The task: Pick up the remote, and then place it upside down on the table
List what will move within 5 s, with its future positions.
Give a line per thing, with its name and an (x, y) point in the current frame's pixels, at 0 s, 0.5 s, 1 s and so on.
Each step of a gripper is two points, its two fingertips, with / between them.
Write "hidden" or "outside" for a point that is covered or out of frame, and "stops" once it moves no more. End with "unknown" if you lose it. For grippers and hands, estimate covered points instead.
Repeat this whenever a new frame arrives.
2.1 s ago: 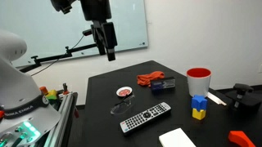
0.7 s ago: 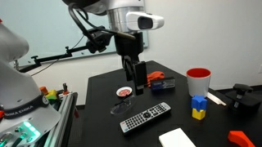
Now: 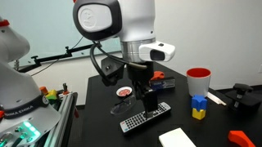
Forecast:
silver and black remote control: (146, 118) (146, 118) (146, 118) (146, 118) (146, 117) (149, 115) (154, 111) (156, 116) (156, 125) (156, 127) (156, 128)
gripper: (149, 117)/(139, 100) (148, 122)/(138, 106) (150, 127)/(141, 110) (156, 128)/(145, 112) (152, 131)/(143, 117) (150, 127)/(147, 122) (158, 123)/(156, 121) (165, 125)/(162, 124) (158, 135)/(152, 131) (161, 137)/(149, 127) (155, 134)/(146, 121)

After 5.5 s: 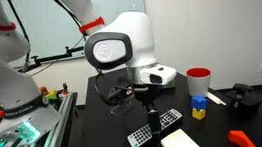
silver and black remote control: (156, 128) (156, 128) (156, 128) (156, 128) (156, 128) (155, 128) (156, 127) (160, 125) (165, 122) (169, 112) (171, 97)
gripper: (156, 137)/(149, 119) (156, 124)/(146, 109) (162, 123)/(145, 107) (160, 126)/(142, 110) (160, 131)/(143, 114) (160, 137)/(142, 120) (158, 135)/(147, 125) (159, 134)/(148, 124) (175, 125)/(161, 118) (165, 122)/(154, 115) (167, 101)/(159, 94)

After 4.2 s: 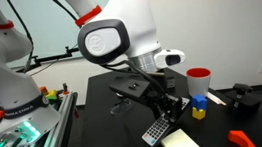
silver and black remote control: (167, 121) (170, 106) (172, 91) (173, 85) (172, 95) (170, 93) (157, 104) (142, 114) (139, 120) (143, 125) (145, 128)
gripper: (172, 125)/(159, 119) (163, 116)/(153, 109) (172, 90)/(164, 85) (173, 92)/(165, 87) (171, 102)/(163, 95) (170, 99)/(162, 92) (158, 110)/(150, 102) (139, 119)/(132, 111) (137, 124)/(131, 115) (145, 134)/(138, 124) (151, 139)/(141, 121)

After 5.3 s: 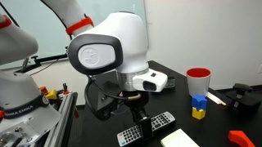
silver and black remote control: (147, 129) (147, 129) (147, 129) (147, 130) (149, 131) (149, 131) (149, 131) (148, 131) (141, 117) (133, 102) (118, 87)
gripper: (146, 142)/(136, 122) (134, 145)/(126, 125) outside/(121, 127) (128, 144)/(123, 134) (128, 144)/(124, 134) outside/(120, 131) outside/(119, 134) outside/(120, 140) outside/(122, 142) (117, 132)/(109, 120) (98, 100)/(89, 92)

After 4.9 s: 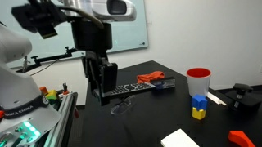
silver and black remote control: (125, 91) (103, 77) (113, 91) (104, 96) (104, 96) (93, 97) (85, 100) (83, 111) (81, 122) (95, 123) (95, 123)
gripper: (105, 105)/(96, 96) (76, 82)/(67, 72) (92, 90)/(86, 79) (80, 89)/(80, 77) (80, 89)/(80, 77) (72, 87)/(73, 74) (68, 85)/(74, 73) (74, 96)/(80, 83) (68, 108)/(75, 92) (82, 108)/(87, 93) (82, 108)/(87, 93)

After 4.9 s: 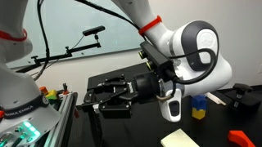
silver and black remote control: (95, 123) (95, 123) (93, 128) (91, 133) (91, 137) (102, 133) (114, 131) (126, 128) (132, 125) (132, 126) (132, 127)
gripper: (82, 108)/(87, 93) (82, 108)/(87, 94) (83, 109)/(87, 94) (88, 129)/(91, 112) (97, 131)/(100, 114) (114, 127)/(116, 112) (129, 127)/(129, 113) (142, 124)/(141, 110) (151, 118)/(149, 106) (151, 122)/(149, 110) (152, 123)/(150, 111)

